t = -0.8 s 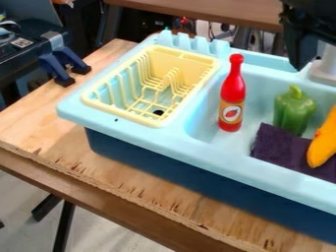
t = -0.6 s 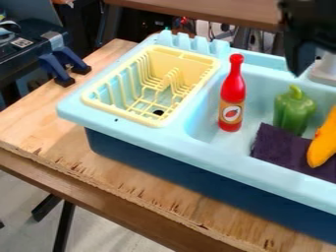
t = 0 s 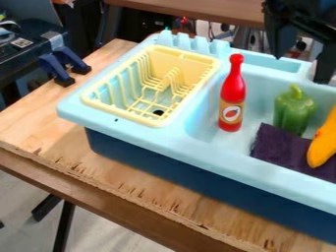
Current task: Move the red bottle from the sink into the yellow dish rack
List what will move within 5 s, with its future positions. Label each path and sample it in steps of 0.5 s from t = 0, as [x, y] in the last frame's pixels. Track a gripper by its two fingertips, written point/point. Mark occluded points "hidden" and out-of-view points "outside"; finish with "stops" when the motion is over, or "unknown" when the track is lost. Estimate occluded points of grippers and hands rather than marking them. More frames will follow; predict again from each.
red bottle: [233, 94] [233, 94] [233, 94] [232, 94] [232, 93] [232, 92] [233, 82] [213, 30] [167, 35] [148, 72] [152, 98]
black robot gripper: [277, 59]/[320, 83] [250, 44]/[293, 65] [220, 40]/[258, 56] [210, 46]/[242, 58] [214, 59]/[239, 68] [218, 71]/[236, 77] [221, 68]/[236, 72] [200, 14]/[215, 16] [152, 18]/[169, 21] [131, 59]/[148, 64] [136, 90]/[150, 94]

